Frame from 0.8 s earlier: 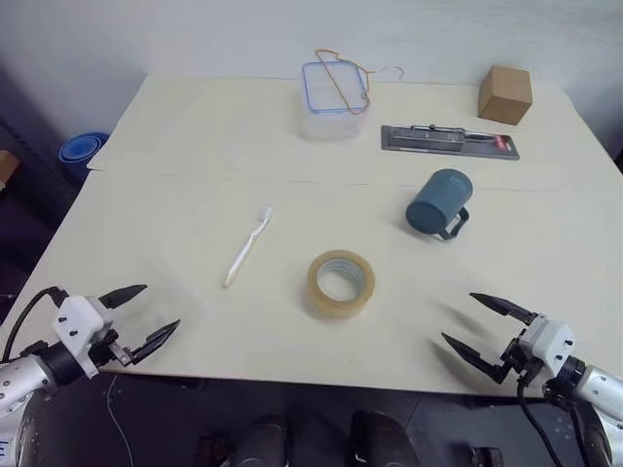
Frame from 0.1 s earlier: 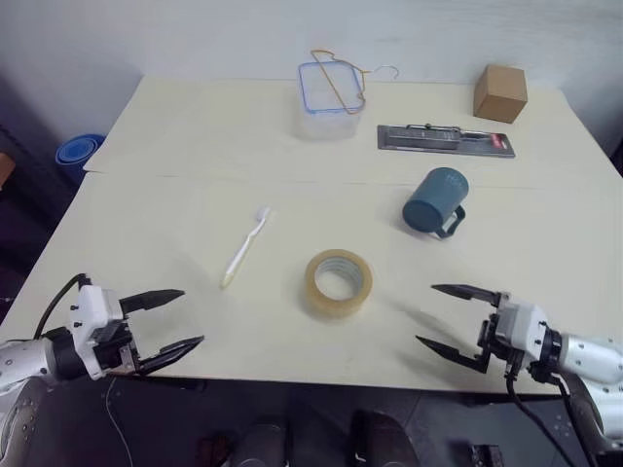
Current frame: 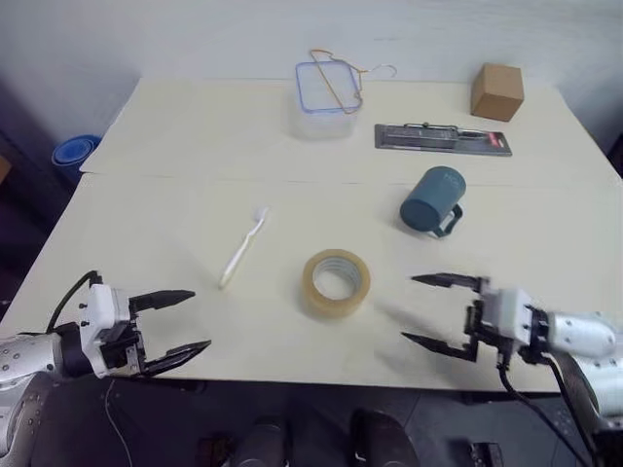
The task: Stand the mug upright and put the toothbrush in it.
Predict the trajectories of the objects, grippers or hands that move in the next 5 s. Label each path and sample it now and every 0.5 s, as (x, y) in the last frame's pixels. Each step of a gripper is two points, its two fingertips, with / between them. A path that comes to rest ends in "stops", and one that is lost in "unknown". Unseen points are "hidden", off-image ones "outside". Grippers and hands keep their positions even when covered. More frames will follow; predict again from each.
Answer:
roll of clear packing tape: (338, 283) (351, 288) (436, 279) (540, 262) (567, 258) stops
dark teal mug: (435, 200) (435, 200) (435, 200) (435, 200) (435, 200) (435, 200) (417, 193) (368, 191) (333, 227) (330, 259) (341, 265)
left gripper: (196, 293)/(211, 341) (221, 292)/(234, 342) (245, 280)/(259, 332) (256, 265)/(270, 315) (247, 253)/(264, 299) (249, 235)/(271, 281) (247, 225)/(272, 270) (233, 226)/(261, 268) (209, 225)/(241, 263) (170, 243)/(206, 276) (120, 276)/(158, 297)
right gripper: (410, 278)/(401, 333) (376, 297)/(374, 328) (432, 290)/(428, 307) (541, 263)/(525, 287) (568, 228)/(546, 258) (497, 216)/(488, 233) (438, 202)/(436, 210) (393, 183)/(391, 192) (354, 201)/(353, 212) (371, 226)/(363, 254) (425, 238)/(411, 291)

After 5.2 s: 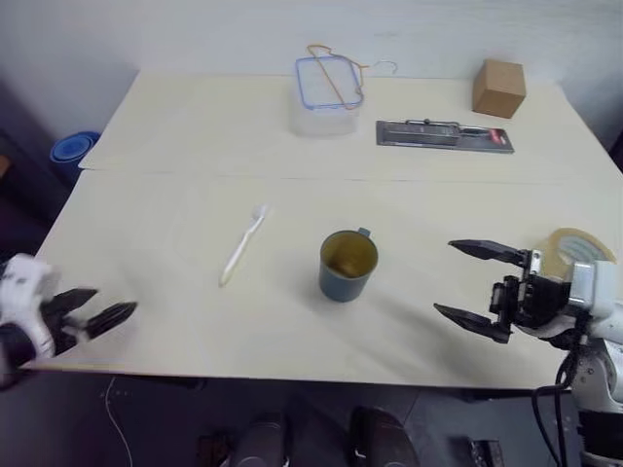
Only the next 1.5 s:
white toothbrush: (243, 246) (235, 246) (245, 241) (351, 113)
left gripper: (98, 290)/(137, 304) (243, 250)/(250, 254) (253, 239)/(256, 242) (348, 137)/(352, 143)
right gripper: (448, 242)/(433, 305) (450, 239)/(431, 299) (456, 248)/(433, 304) (522, 286)/(492, 338)

